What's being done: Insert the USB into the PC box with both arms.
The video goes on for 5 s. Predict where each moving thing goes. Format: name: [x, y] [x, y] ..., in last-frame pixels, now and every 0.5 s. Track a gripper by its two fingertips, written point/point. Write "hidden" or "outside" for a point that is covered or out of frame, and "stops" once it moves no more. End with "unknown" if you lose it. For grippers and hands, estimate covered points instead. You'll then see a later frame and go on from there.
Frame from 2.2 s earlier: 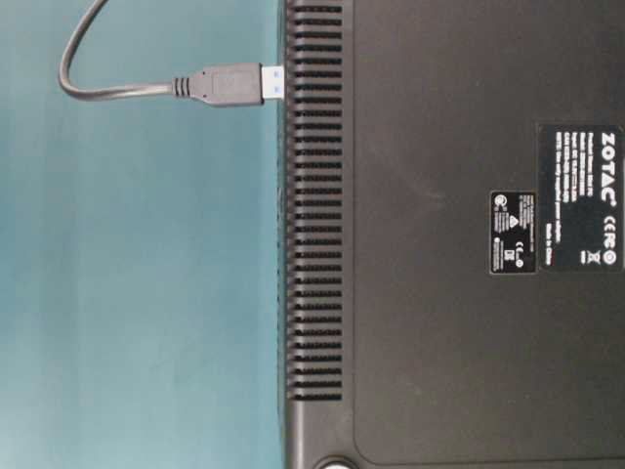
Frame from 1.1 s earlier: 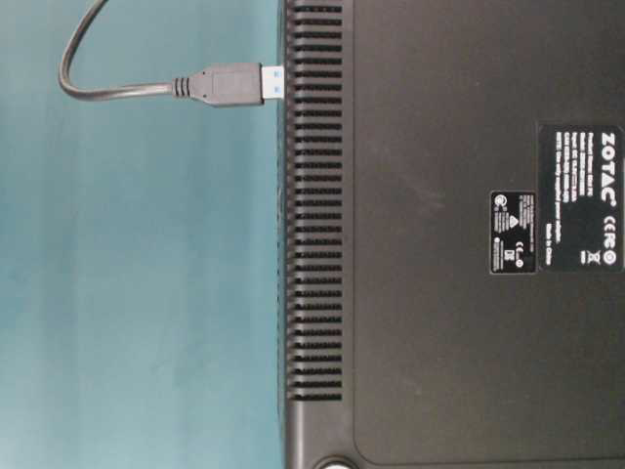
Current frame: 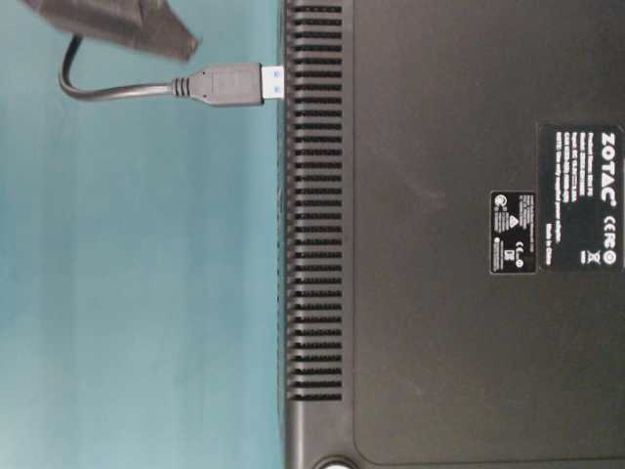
black USB cable plug: [231, 84] [231, 85] [231, 86] [231, 83] [220, 85] [206, 111] [207, 155] [208, 200] [213, 205] [219, 210] [220, 208]
black robot gripper: [140, 37]/[193, 51] [159, 60]/[195, 64] [178, 83]/[196, 78] [189, 96]/[196, 85] [178, 100]/[184, 89] [166, 126]/[173, 116] [170, 169]/[177, 158] [174, 211]/[181, 201] [179, 216]/[186, 206] [184, 222]/[191, 210] [187, 219]/[194, 208]

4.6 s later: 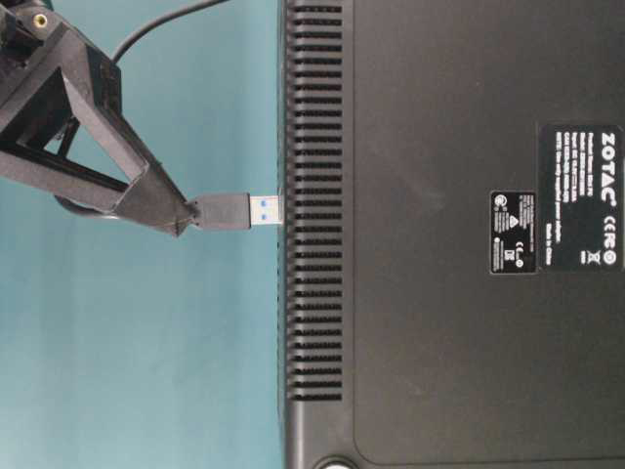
black USB cable plug: [220, 211] [220, 207] [220, 203] [230, 205] [240, 208] [241, 208] [241, 207] [242, 207] stops
black robot gripper: [186, 223]/[192, 211] [188, 218]/[194, 207] [190, 213]/[196, 203] [200, 217]/[206, 206] [217, 222]/[222, 210] [221, 221]/[225, 209] [224, 219]/[229, 208] [230, 218]/[234, 208] [236, 218]/[240, 207] [242, 217]/[244, 206] [243, 217]/[245, 206]

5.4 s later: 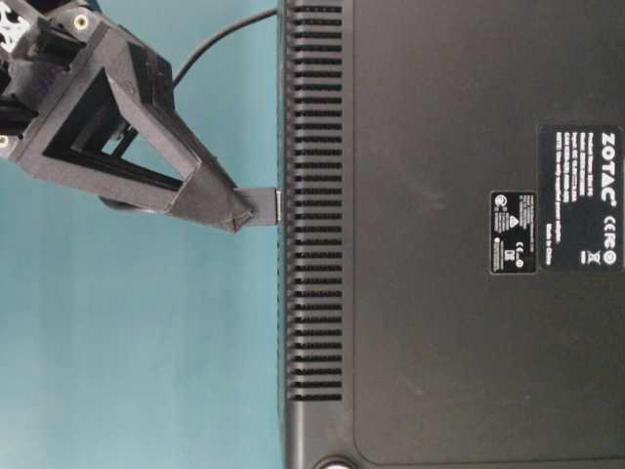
black robot gripper: [244, 220]/[246, 208] [247, 216]/[248, 205] [224, 207]/[232, 196] [184, 196]/[203, 184] [159, 144]/[189, 144] [143, 114]/[179, 118] [112, 59]/[121, 56] [86, 17]/[97, 13] outside outside outside

